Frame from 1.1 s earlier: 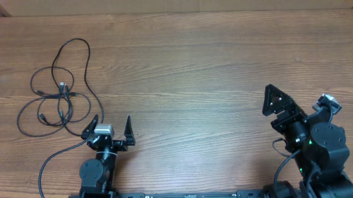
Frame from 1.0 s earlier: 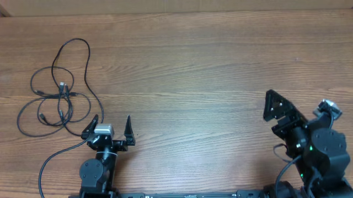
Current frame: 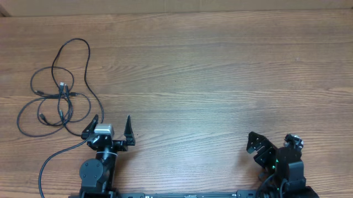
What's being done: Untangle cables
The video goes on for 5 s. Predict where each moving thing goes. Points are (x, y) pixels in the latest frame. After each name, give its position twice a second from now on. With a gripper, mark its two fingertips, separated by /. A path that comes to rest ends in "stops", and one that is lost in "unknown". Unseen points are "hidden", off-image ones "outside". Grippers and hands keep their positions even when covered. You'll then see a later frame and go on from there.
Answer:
robot's right gripper: (252, 136)/(270, 150) (251, 136)/(269, 151) (253, 134)/(270, 147) (252, 126)/(268, 138) (267, 105)/(278, 107) (257, 108)/(269, 113) (256, 108)/(269, 113) (248, 112)/(277, 110) stops

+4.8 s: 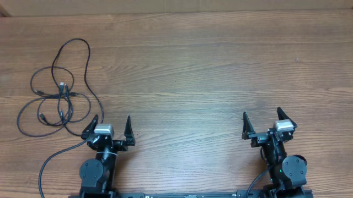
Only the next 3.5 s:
robot's right gripper: (247, 113)/(277, 109) (247, 113)/(277, 109) (247, 113)/(277, 109) (253, 111)/(284, 109) stops

